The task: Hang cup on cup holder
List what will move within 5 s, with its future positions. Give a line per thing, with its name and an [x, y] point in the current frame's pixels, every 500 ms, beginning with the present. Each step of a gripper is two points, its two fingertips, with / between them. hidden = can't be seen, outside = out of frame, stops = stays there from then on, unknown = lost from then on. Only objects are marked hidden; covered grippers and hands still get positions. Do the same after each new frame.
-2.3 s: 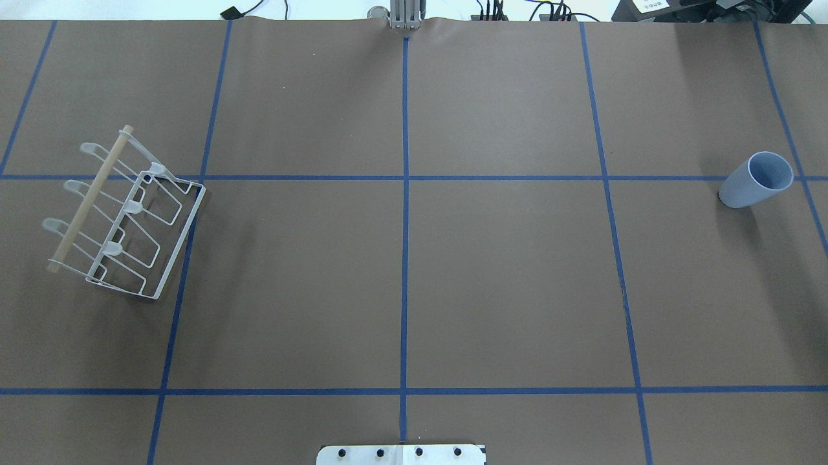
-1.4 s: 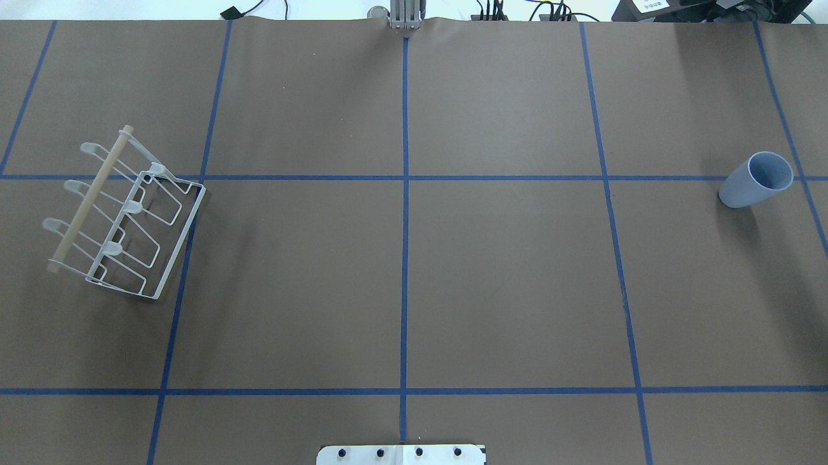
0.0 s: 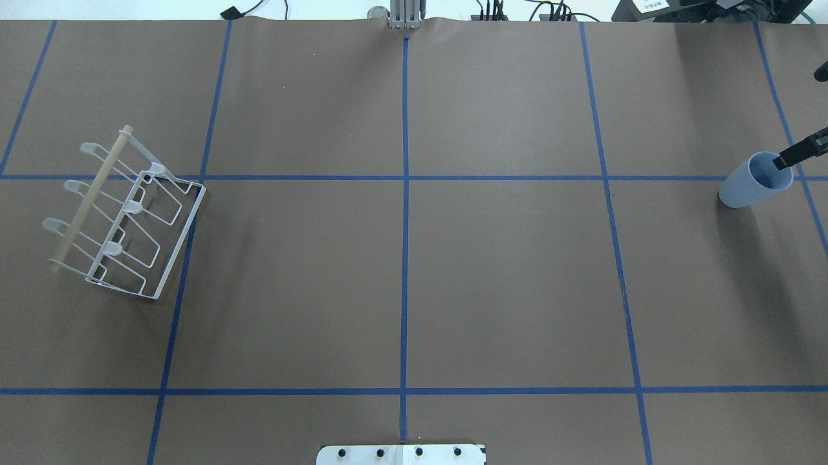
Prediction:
light blue cup: [756, 180] [756, 180] [756, 180] [753, 180] [737, 152] [665, 107] [550, 99] [478, 113] [410, 130] [388, 153] [366, 176]
robot's left gripper: outside outside outside outside outside outside outside/[11, 105] [24, 93]/[43, 67] [117, 90]/[114, 35] [238, 153]/[232, 84] [287, 191]/[273, 114]
robot's right gripper: [778, 165]/[820, 146] [764, 173]/[803, 156] [758, 181]/[795, 165] [764, 179]/[770, 176] [769, 155]/[770, 154] [685, 104]/[687, 104] [576, 104]/[578, 104] [465, 136]/[467, 138] [439, 150]/[440, 152] [403, 188]/[404, 190] [393, 204]/[394, 206]

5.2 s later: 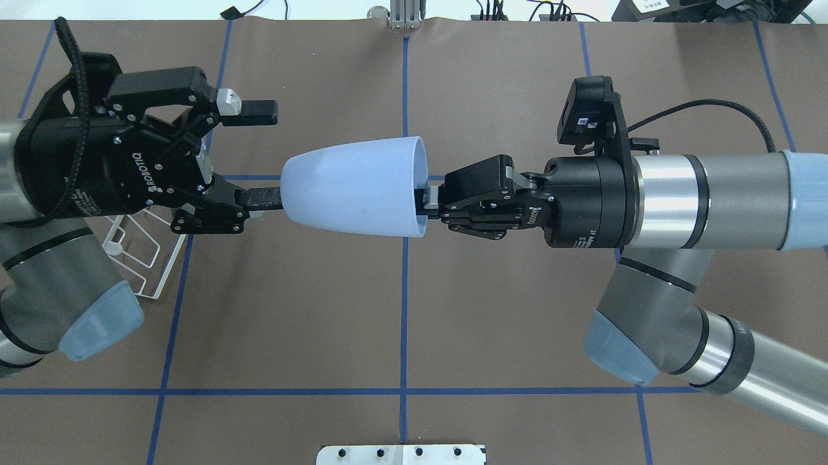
light blue cup: [356, 187] [356, 188] [355, 190] [356, 194] [359, 198] [360, 202] [358, 210] [352, 213] [320, 186] [271, 134] [196, 110]
robot's left gripper: [293, 195]/[279, 118] [306, 214]/[294, 140] [311, 224]/[300, 151] [323, 230]/[313, 157] [329, 229]/[320, 162] [329, 230]/[320, 165] [328, 230]/[321, 178] [321, 234]/[311, 183] [292, 206]/[284, 158] [239, 144]/[250, 106] [151, 105]/[173, 77]
robot's right gripper: [392, 205]/[393, 207] [392, 205]/[393, 207] [391, 208]/[392, 210] [391, 211]/[392, 213] [396, 214]/[397, 216] [396, 217]/[397, 219] [393, 219]/[400, 234] [421, 213]/[431, 244] [514, 152]/[517, 185] [625, 68]/[643, 87] [711, 41]/[755, 34]

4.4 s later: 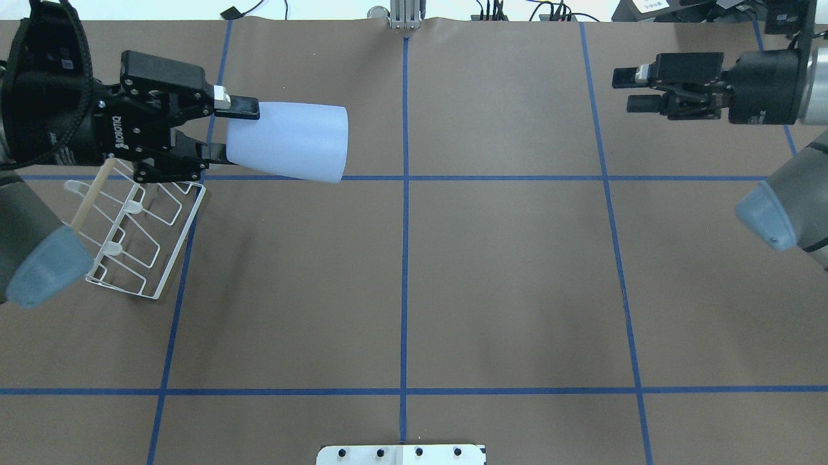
light blue cup: [288, 141] [205, 111] [158, 106] [128, 129] [131, 156] [144, 156] [153, 150] [152, 148] [147, 151] [154, 161] [172, 181]
robot's left gripper: [253, 154]/[259, 113] [163, 110]/[184, 80] [114, 96]/[144, 78] [77, 107]/[121, 108] [93, 131]/[139, 144] [111, 132]/[154, 146] [126, 127]/[166, 140] [118, 121]/[158, 135] [115, 124]/[155, 139] [117, 134]/[157, 148] [91, 136]/[147, 155]
robot's right gripper: [606, 82]/[620, 105] [694, 42]/[734, 40] [776, 57]/[827, 37] [812, 98]/outside [827, 128]/outside [826, 134]/outside [824, 131]/outside stops

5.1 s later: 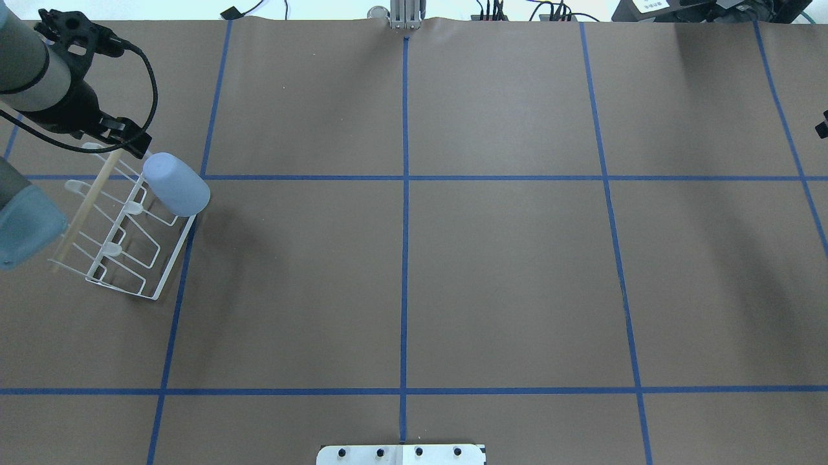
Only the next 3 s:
robot's left gripper: [85, 132]/[141, 151] outside/[26, 113] outside outside stops
robot's right gripper: [820, 133]/outside outside outside outside outside outside outside

